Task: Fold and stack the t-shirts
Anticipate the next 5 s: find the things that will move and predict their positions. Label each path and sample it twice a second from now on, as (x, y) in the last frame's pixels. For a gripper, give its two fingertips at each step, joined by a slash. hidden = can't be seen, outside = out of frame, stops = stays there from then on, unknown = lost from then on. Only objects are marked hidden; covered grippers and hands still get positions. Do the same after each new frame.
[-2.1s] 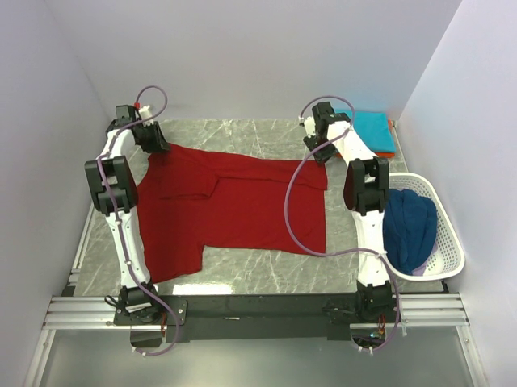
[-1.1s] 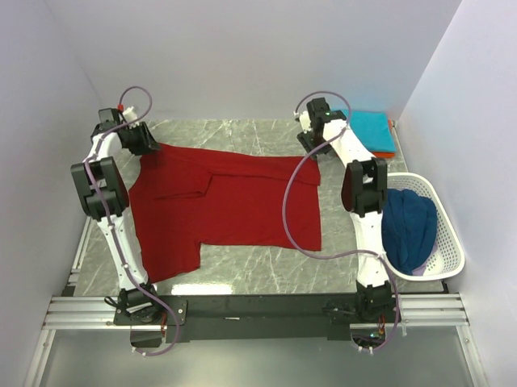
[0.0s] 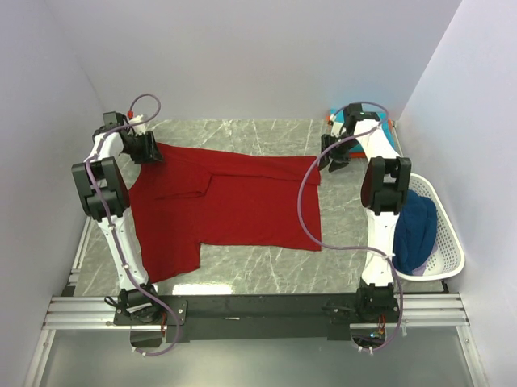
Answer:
robot's left gripper: (156, 162)/(164, 160) (157, 161)/(165, 158) (159, 160)/(164, 159) (162, 159)/(162, 159) (155, 160)/(155, 160) (151, 158)/(151, 158) (148, 163)/(152, 161) (144, 179)/(150, 177) (149, 194)/(156, 191) stops
robot's right gripper: (318, 170)/(327, 172) (312, 179)/(321, 181) (313, 183)/(317, 185) (315, 184)/(315, 184) (315, 182)/(315, 182) (318, 177)/(318, 177) (315, 187)/(315, 187) (312, 179)/(318, 180) (286, 169)/(292, 169) (286, 176)/(292, 176) (286, 176)/(292, 176)

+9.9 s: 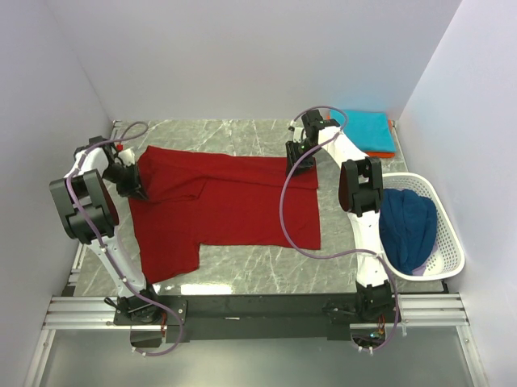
red t-shirt: (220, 209) (220, 209) (221, 209) (225, 203) (230, 192) stops
robot's left gripper: (148, 198)/(148, 198) (145, 189)/(151, 187) (168, 179)/(173, 178) (174, 181)/(178, 179) (182, 167)/(186, 165) (148, 161)/(163, 166) (145, 205)/(155, 213) (146, 211)/(155, 221) (156, 227)/(159, 240) (160, 222)/(161, 235) (166, 224)/(165, 234)
robot's right gripper: (287, 176)/(293, 176) (290, 176)/(296, 176) (295, 178)/(297, 177) (300, 169)/(303, 165) (315, 146)/(319, 141) (307, 163)/(322, 148) (319, 238)/(324, 230) (319, 232)/(323, 225) (327, 228)/(327, 228) (331, 225)/(331, 225) (331, 224)/(331, 224)

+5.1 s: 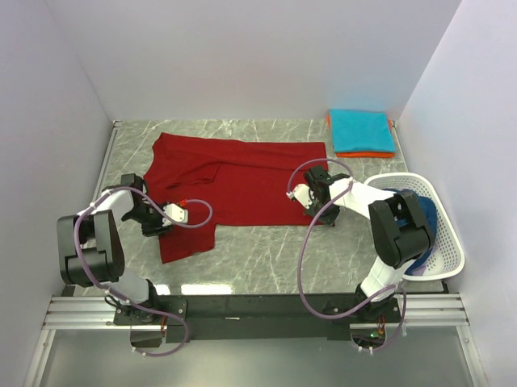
red t-shirt: (232, 190) (233, 191) (236, 188) (239, 178) (240, 174) (239, 173) (238, 172) (240, 172) (240, 172) (242, 177) (245, 190)
robot's left gripper: (166, 225)/(165, 235) (163, 236)/(163, 236) (156, 210)/(156, 210) (161, 181)/(161, 181) (168, 170)/(168, 170) (168, 167)/(168, 167) (160, 163)/(166, 169) (146, 193)/(156, 196) (153, 197)/(159, 199) (155, 206)/(155, 206) (153, 224)/(158, 225)
robot's right gripper: (331, 224)/(331, 224) (332, 225)/(332, 225) (338, 219)/(338, 219) (336, 194)/(336, 194) (333, 183)/(333, 183) (332, 180)/(332, 180) (332, 173)/(340, 165) (327, 193)/(337, 191) (325, 195)/(330, 194) (336, 200)/(336, 200) (338, 209)/(343, 208)

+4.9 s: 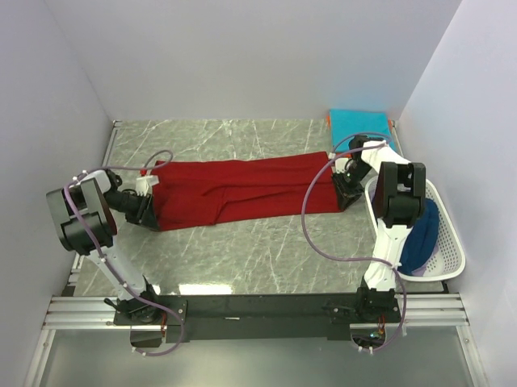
robot's left gripper: (156, 227)/(159, 228) (153, 210)/(158, 212) (162, 218)/(168, 217) (160, 220)/(167, 218) (164, 219)/(169, 217) (163, 214)/(168, 212) (166, 210)/(166, 210) (165, 185)/(165, 185) (174, 171)/(174, 171) (174, 170)/(174, 170) (167, 184)/(167, 184)
robot's right gripper: (340, 210)/(343, 209) (296, 192)/(302, 190) (231, 214)/(239, 212) (217, 222)/(226, 223) (210, 222)/(218, 223) (210, 220)/(214, 221) (211, 220)/(211, 220) (212, 202)/(212, 202) (218, 191)/(218, 191) (216, 185)/(216, 185) (220, 195)/(220, 195)

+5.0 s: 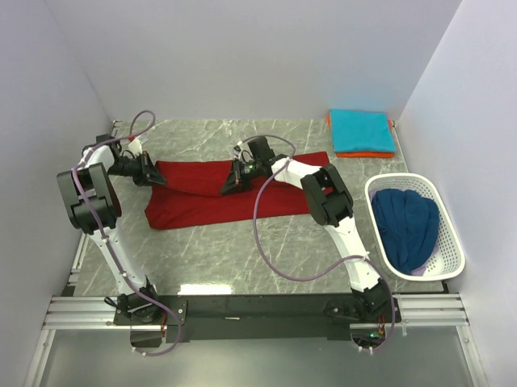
red t-shirt: (243, 190) (243, 190) (243, 190) (242, 190) (234, 189) (236, 191) (237, 195) (239, 204) stops
robot's left gripper: (168, 183)/(168, 183) (163, 188)/(168, 184) (183, 188)/(183, 188) (183, 207)/(183, 207) (175, 157)/(175, 157) (194, 133)/(196, 133) (209, 141)/(212, 142) (222, 156)/(224, 156) (227, 162)/(229, 162) (227, 161)/(227, 161) (226, 158)/(226, 158)
robot's right gripper: (220, 194)/(220, 194) (219, 194)/(224, 197) (260, 172)/(265, 171) (297, 185)/(301, 184) (270, 230)/(273, 229) (304, 189)/(310, 188) (306, 210)/(307, 210) (306, 235)/(310, 235) (302, 229)/(306, 228) (306, 228)/(306, 228) (310, 231)/(310, 231)

